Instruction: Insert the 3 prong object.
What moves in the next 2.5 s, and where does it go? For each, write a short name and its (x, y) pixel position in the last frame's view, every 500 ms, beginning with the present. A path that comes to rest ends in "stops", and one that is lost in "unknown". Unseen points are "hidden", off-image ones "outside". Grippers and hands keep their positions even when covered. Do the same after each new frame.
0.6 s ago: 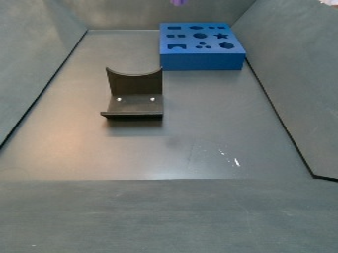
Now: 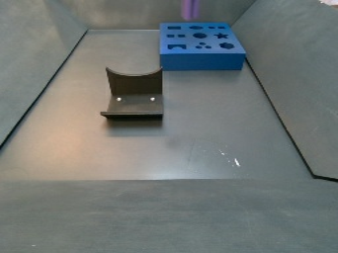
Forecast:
purple three-prong object: (190, 9) (208, 19) (209, 20) (207, 21) (207, 23) (206, 24)

